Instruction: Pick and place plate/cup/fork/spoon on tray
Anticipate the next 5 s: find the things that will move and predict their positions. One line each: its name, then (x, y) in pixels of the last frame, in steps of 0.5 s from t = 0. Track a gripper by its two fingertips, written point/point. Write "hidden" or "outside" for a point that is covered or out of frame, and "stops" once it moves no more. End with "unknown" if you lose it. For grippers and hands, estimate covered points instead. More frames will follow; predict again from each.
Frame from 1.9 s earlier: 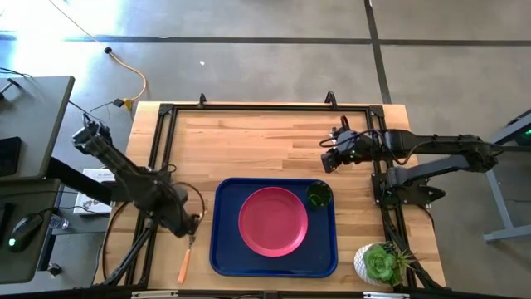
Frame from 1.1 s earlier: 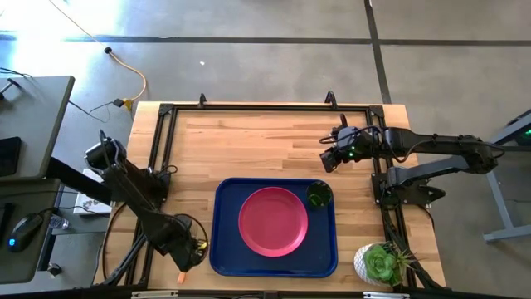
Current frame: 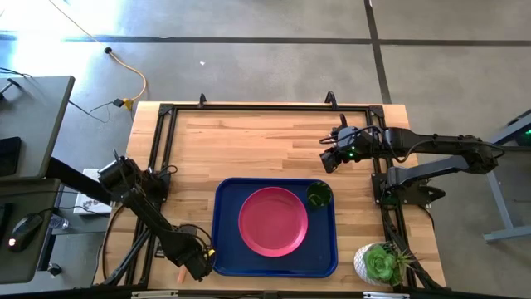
fork with orange handle: (187, 256) (187, 256) (187, 255) hidden (222, 230) (227, 223) (228, 226) stops
robot's left gripper: (181, 255)/(189, 256) (186, 255)/(188, 255) (190, 255)/(192, 255) (201, 244)/(203, 245) (222, 226)/(224, 226) (225, 224)/(227, 224) (227, 227)/(229, 227) (226, 228)/(228, 228) (223, 229)/(228, 229) (223, 228)/(229, 229) (217, 214)/(222, 215)

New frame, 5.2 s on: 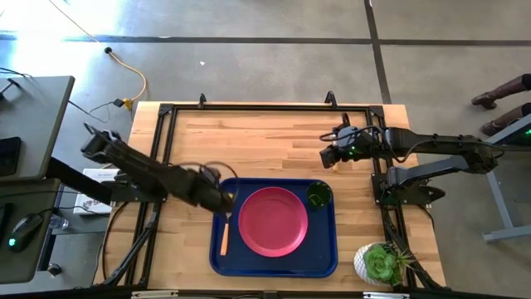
spoon with orange handle: (334, 149) (334, 149) (334, 149) (334, 149) (334, 149) (334, 149) (330, 147) (323, 142) (314, 132) (297, 101) (281, 104)
robot's left gripper: (216, 195)/(221, 197) (209, 148)/(214, 151) (202, 128)/(206, 133) (197, 122)/(201, 126) (194, 118)/(199, 122) stops
robot's right gripper: (320, 153)/(325, 151) (330, 147)/(335, 147) (335, 145)/(341, 145) (330, 147)/(337, 147) (331, 153)/(338, 153) (330, 153)/(337, 153) (330, 154)/(335, 154) (331, 153)/(333, 153) (311, 138)/(312, 138) (294, 103)/(294, 103) (280, 104)/(281, 104)

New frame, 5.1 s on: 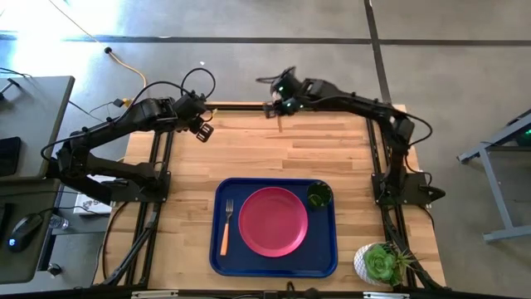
spoon with orange handle: (278, 109) (273, 137) (276, 140) (278, 143) (280, 145) (280, 146) (279, 146) stops
robot's right gripper: (276, 111)/(277, 111) (271, 138)/(272, 138) (275, 145)/(276, 145) (278, 147)/(279, 147) (279, 147)/(280, 147) (280, 152)/(280, 152) (278, 152)/(281, 151) (274, 152)/(279, 152) (273, 151)/(279, 151) (274, 131)/(280, 131) (284, 110)/(290, 108)

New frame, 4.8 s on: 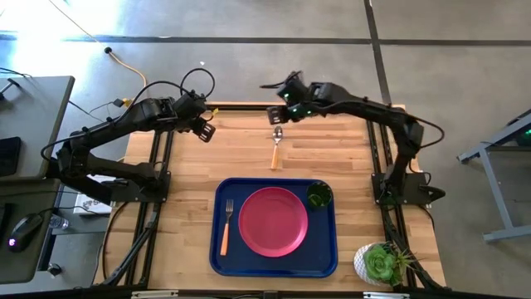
robot's left gripper: (197, 118)/(203, 123) (221, 111)/(228, 114) (236, 97)/(243, 99) (255, 102)/(263, 104) (264, 127)/(272, 129) (266, 143)/(273, 145) (269, 152)/(277, 155) (271, 153)/(278, 156) (268, 153)/(274, 156) (265, 152)/(267, 153) (266, 156)/(268, 157)
robot's right gripper: (279, 118)/(284, 117) (295, 100)/(300, 98) (302, 100)/(307, 97) (304, 101)/(309, 98) stops

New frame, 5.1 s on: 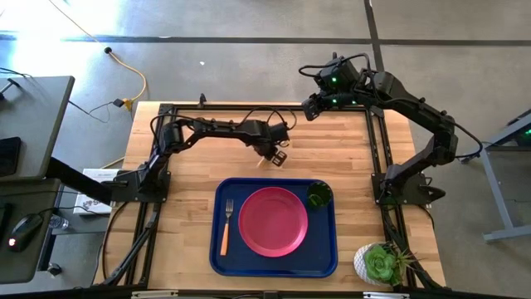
spoon with orange handle: (272, 150) (272, 154) (273, 156) (272, 150) (263, 150) (250, 162) (240, 180) (233, 197) (230, 211) (233, 219) (234, 223)
robot's left gripper: (267, 156)/(269, 157) (266, 161)/(268, 162) (268, 161)/(270, 162) (268, 154)/(270, 156) (261, 151)/(264, 152) (245, 164)/(248, 165) (236, 183)/(239, 184) (225, 203)/(228, 204) (228, 219)/(231, 219) (232, 226)/(235, 227) (235, 234)/(238, 234)
robot's right gripper: (305, 103)/(310, 100) (306, 104)/(311, 101) (306, 104)/(311, 101) (306, 104)/(311, 101) (306, 105)/(311, 101) (306, 105)/(311, 101) (305, 107)/(309, 104) (305, 112)/(310, 109) (305, 120)/(310, 117) stops

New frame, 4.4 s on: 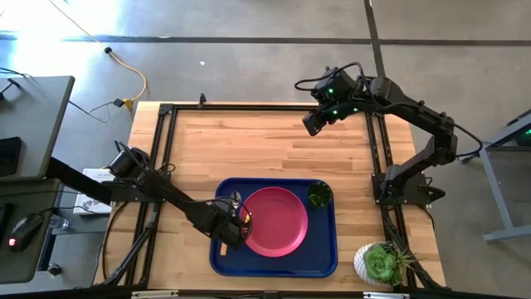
robot's left gripper: (232, 225)/(235, 225) (235, 234)/(238, 234) (234, 233)/(238, 234) (233, 234)/(239, 234) (231, 233)/(237, 233) (231, 229)/(237, 230) (235, 201)/(240, 204) (236, 172)/(237, 179) (212, 173)/(211, 179) (203, 177)/(201, 183) (200, 178)/(198, 184)
robot's right gripper: (305, 122)/(310, 119) (306, 122)/(310, 119) (306, 123)/(311, 120) (306, 123)/(311, 120) (307, 121)/(311, 118) (307, 121)/(311, 118) (304, 132)/(307, 128) (285, 146)/(288, 142) (267, 137)/(268, 131) (267, 137)/(267, 131) (269, 132)/(269, 126)

